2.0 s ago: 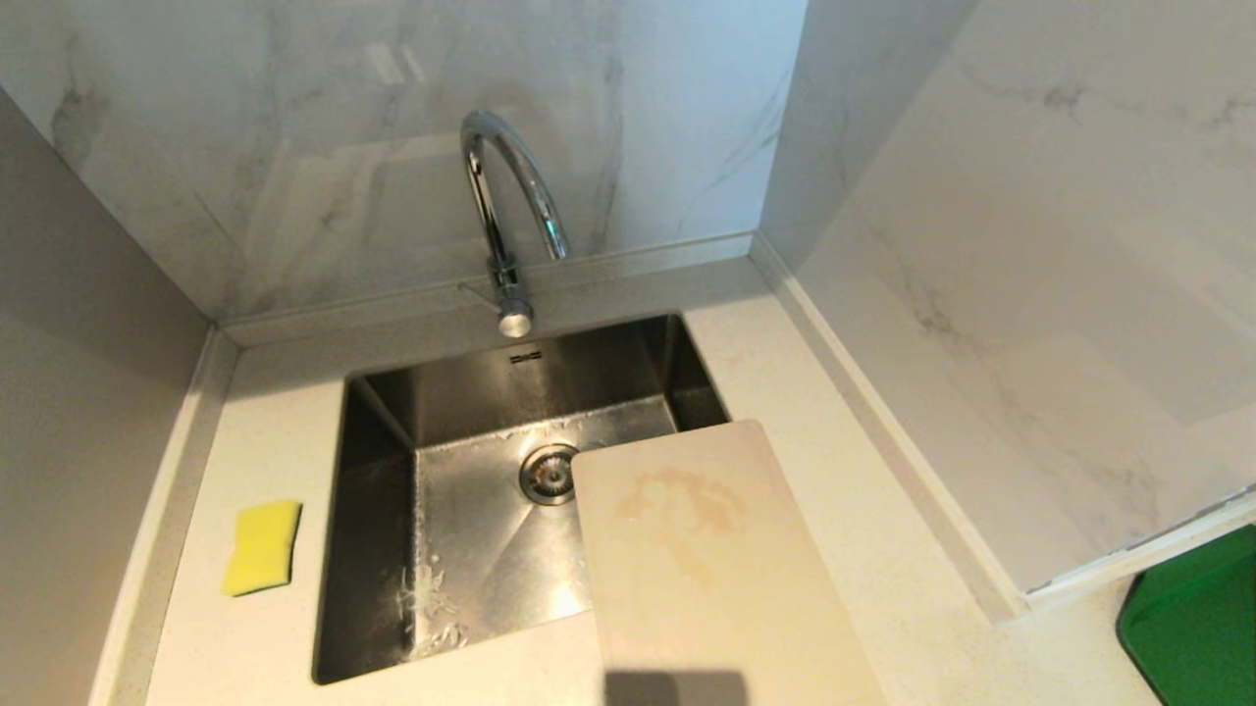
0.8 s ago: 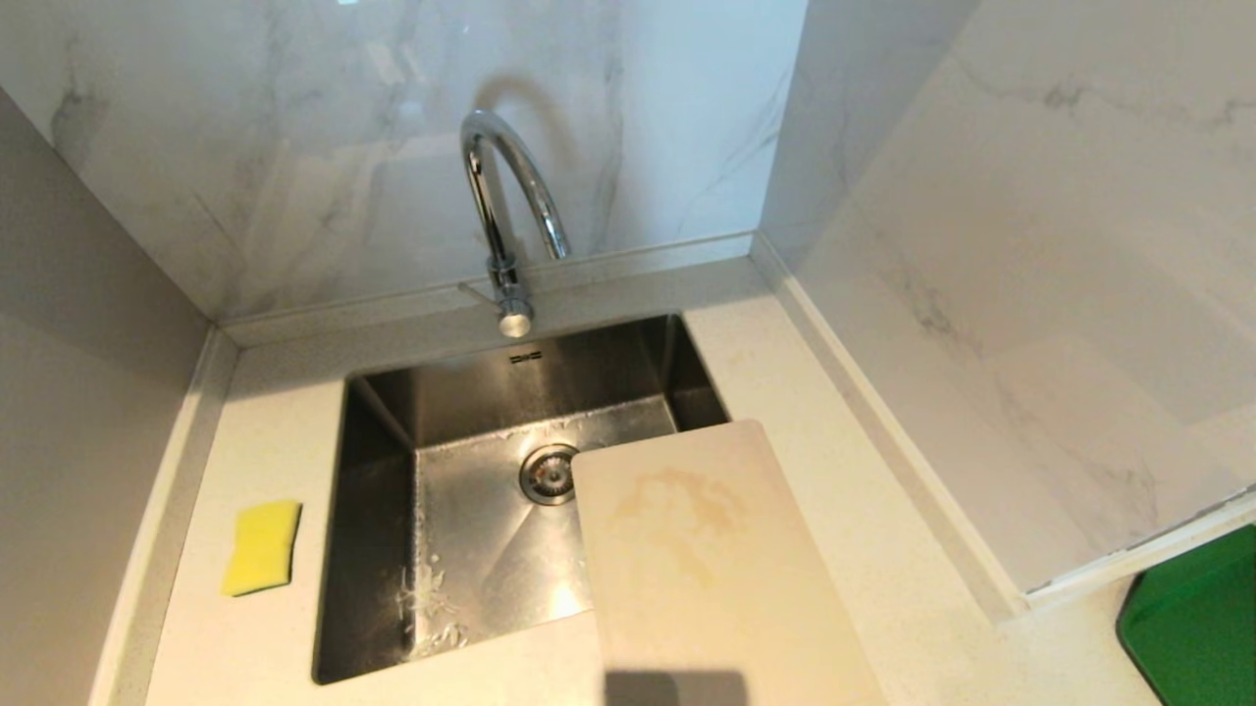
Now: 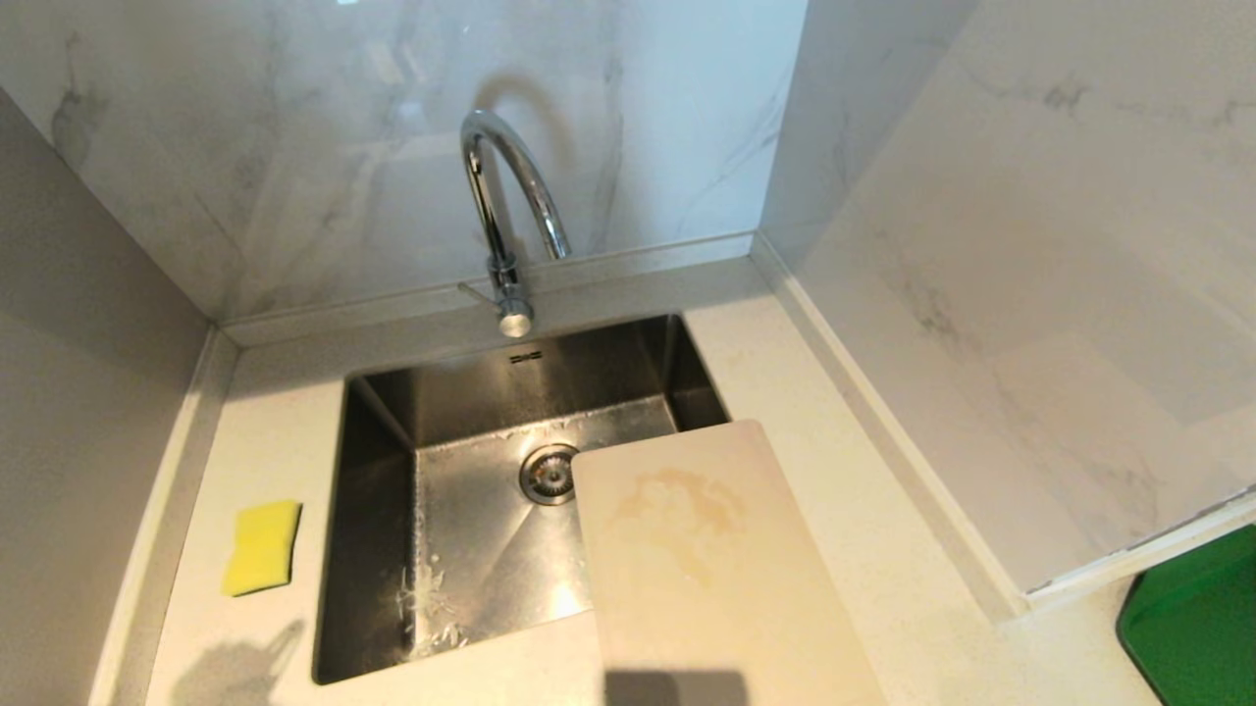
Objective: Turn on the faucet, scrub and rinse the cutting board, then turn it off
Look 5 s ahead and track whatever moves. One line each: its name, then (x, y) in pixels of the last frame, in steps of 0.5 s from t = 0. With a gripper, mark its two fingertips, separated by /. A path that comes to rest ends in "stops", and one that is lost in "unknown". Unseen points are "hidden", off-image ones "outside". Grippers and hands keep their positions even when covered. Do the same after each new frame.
robot's left gripper: outside (193, 436)/(194, 437) (310, 364)/(311, 364) (389, 307)/(390, 307) (435, 281)/(436, 281) (449, 267)/(450, 267) (456, 284)/(458, 284) (458, 291)/(458, 291) (458, 305)/(459, 305) (457, 306)/(458, 306) (417, 279)/(418, 279)

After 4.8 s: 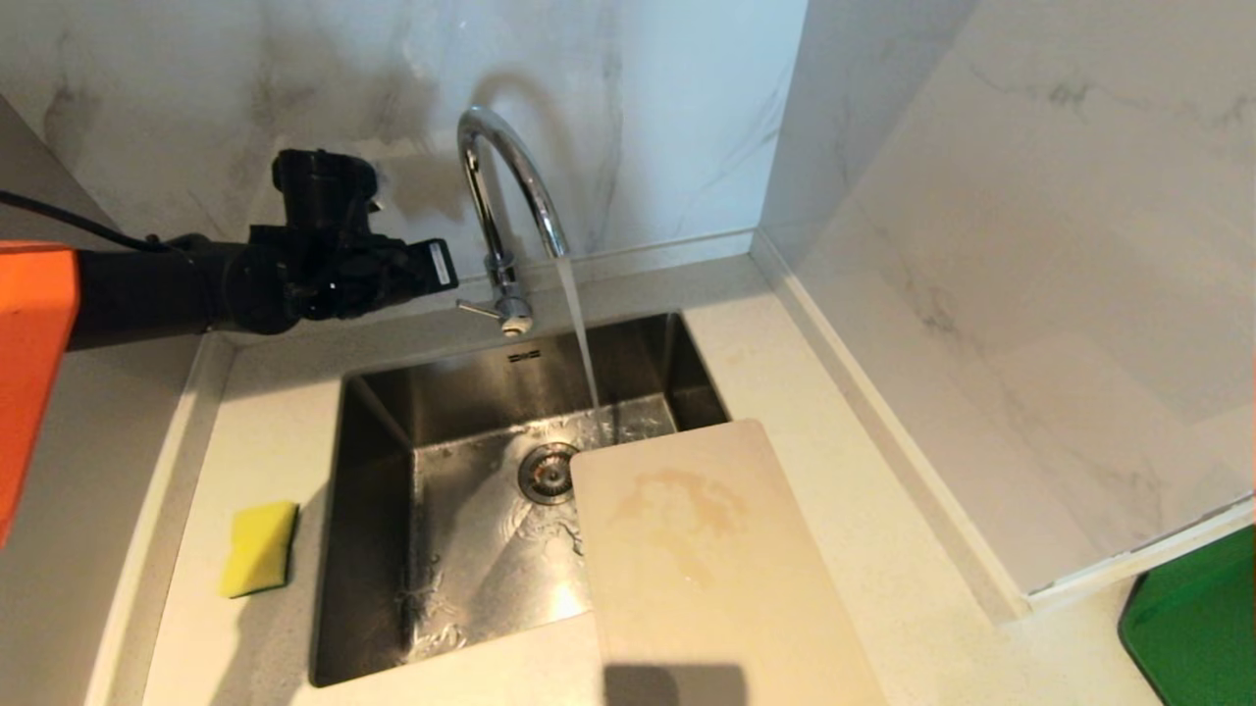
robot's left gripper: (439, 283)/(441, 283) (366, 298)/(368, 298) (256, 343)/(257, 343) (178, 508)/(179, 508) (150, 639)/(152, 639) (145, 650)/(208, 642) (171, 610)/(255, 591) (200, 586)/(287, 562) (218, 570)/(302, 543) (228, 564)/(311, 538) (254, 554)/(290, 542)

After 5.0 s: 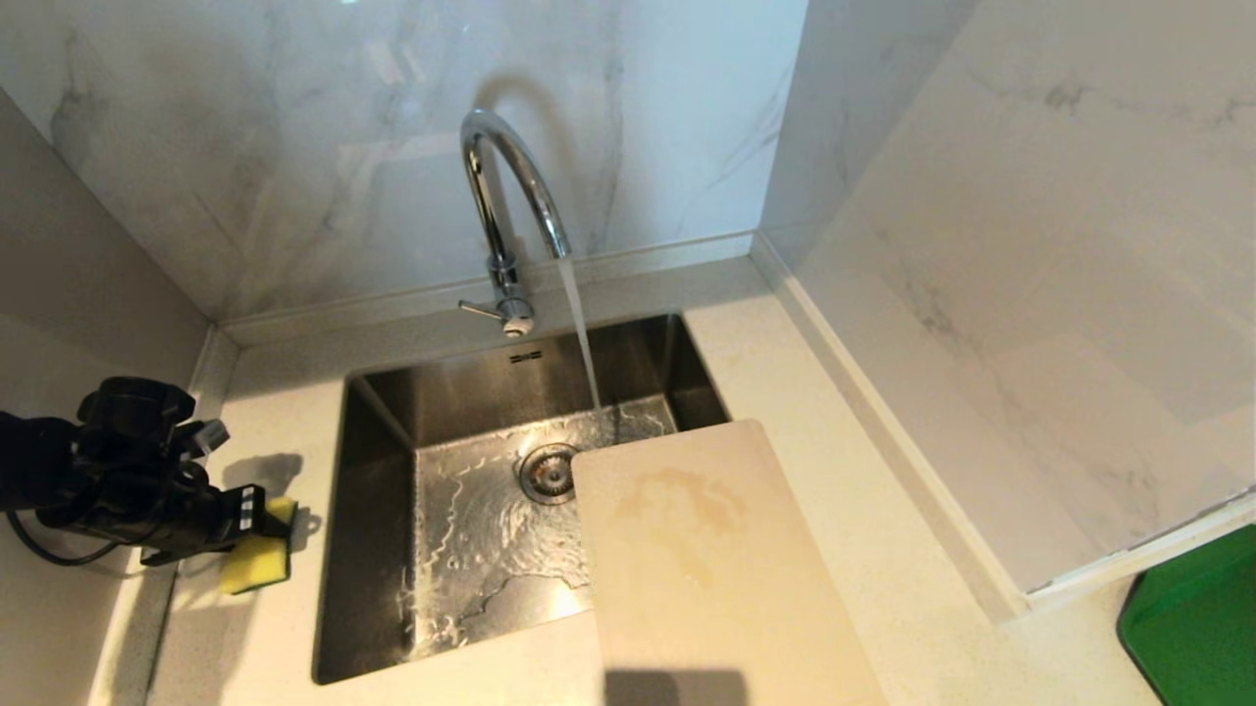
yellow and green sponge: (259, 545) (241, 522) (213, 506) (169, 512) (114, 560) (59, 609) (22, 659) (4, 700) hidden hidden hidden
robot's left gripper: (254, 554)/(290, 542) (271, 533)/(273, 532) (227, 494)/(230, 494) (201, 503)/(204, 503) (171, 496)/(174, 497) (118, 572)/(122, 573) (26, 673)/(30, 674) outside outside outside outside

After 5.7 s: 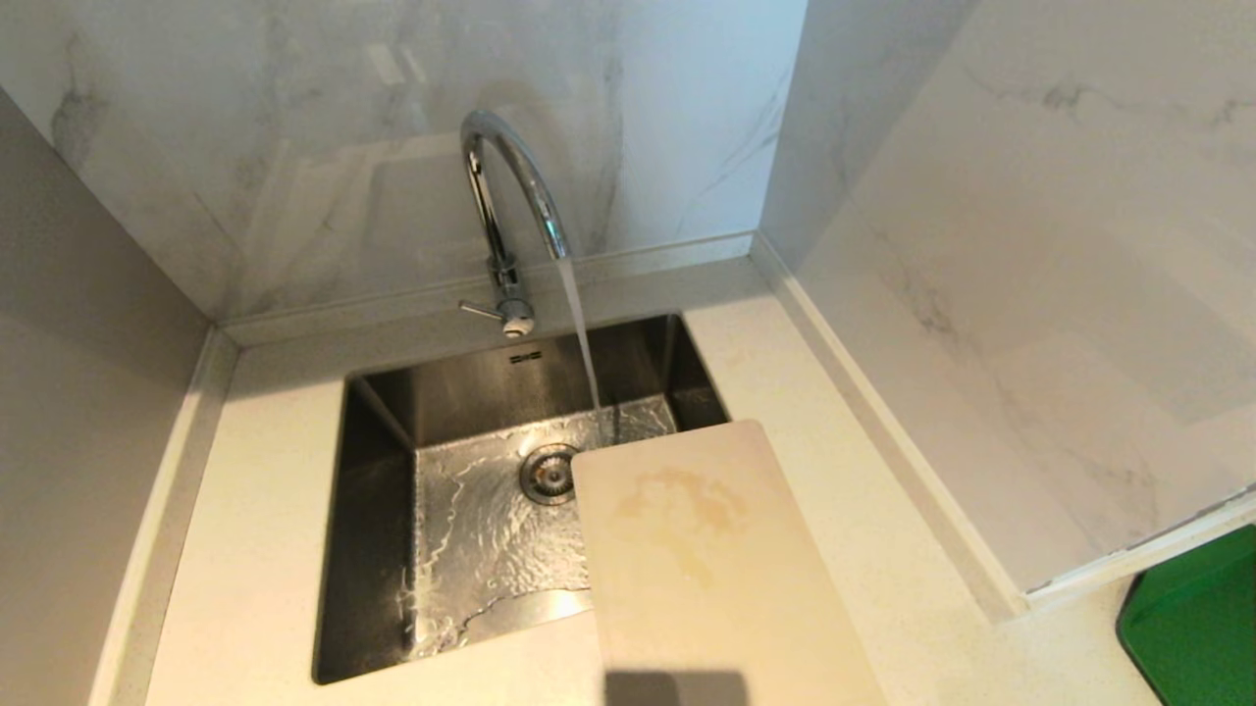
chrome faucet lever: (479, 310) (490, 284) (501, 251) (507, 230) stops
beige cutting board: (712, 598) (712, 559) (711, 502) (709, 467) (709, 453) stops
robot's right gripper: outside outside outside outside outside outside outside outside outside (898, 631)/(901, 634) (861, 613)/(863, 616)

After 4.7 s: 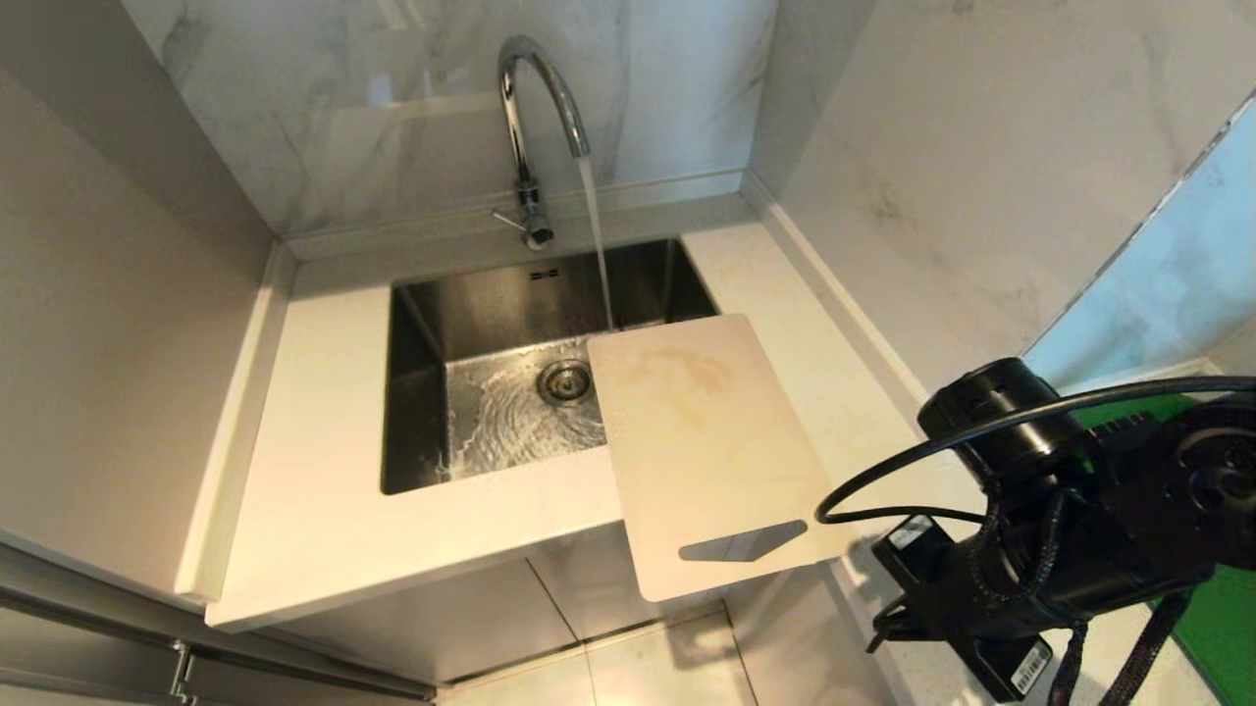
robot's right gripper: (883, 623)/(885, 626) (838, 609)/(840, 611) (799, 584)/(840, 634) (773, 564)/(836, 641) (762, 566)/(832, 651) (755, 556)/(824, 641) (749, 545)/(816, 628) (746, 549)/(812, 630) (750, 549)/(813, 629) (749, 549)/(812, 625) (746, 561)/(809, 636)

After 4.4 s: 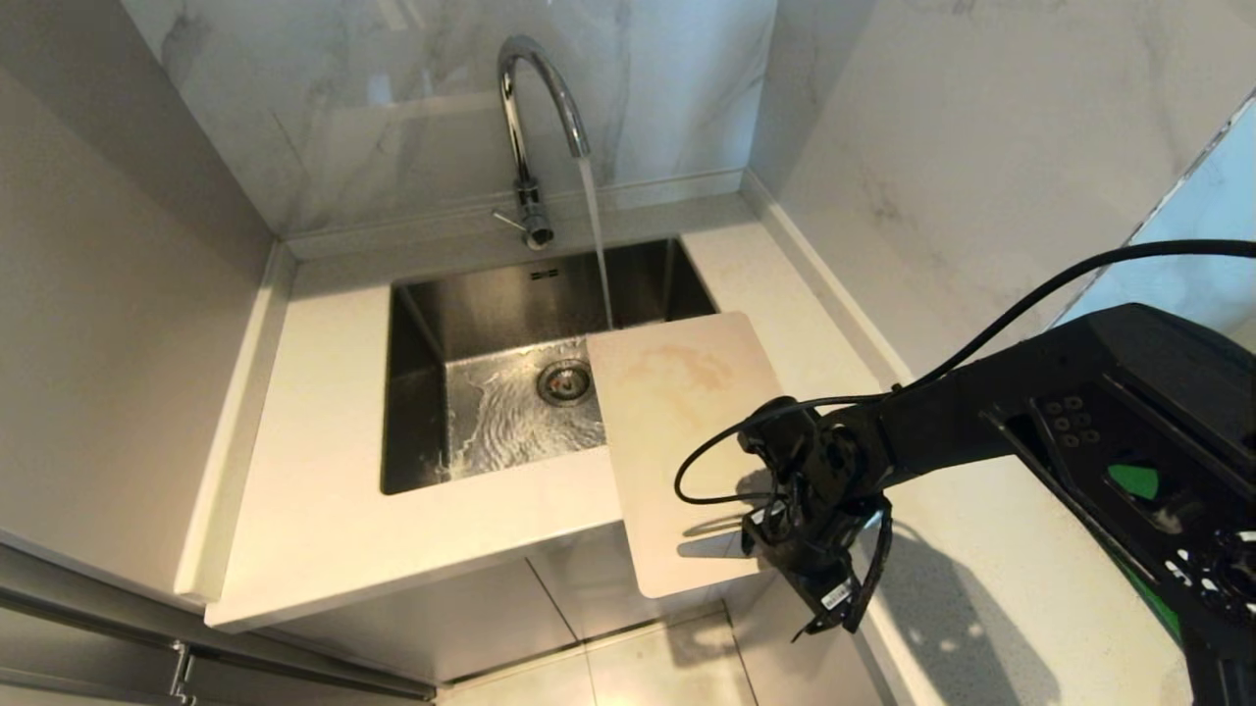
beige cutting board: (706, 451) (706, 449) (706, 448) (708, 457) (682, 478) (690, 474) (707, 470) (715, 462) (723, 441) (735, 389) (749, 349)
robot's right gripper: (749, 546)/(812, 623) (747, 560)/(810, 635) (744, 564)/(801, 631) (760, 580)/(773, 595) (760, 575)/(771, 589) (771, 550)/(783, 564) (804, 518)/(816, 532) (819, 482)/(831, 495) (833, 449)/(846, 462) (843, 365)/(852, 374) (864, 304)/(871, 312)

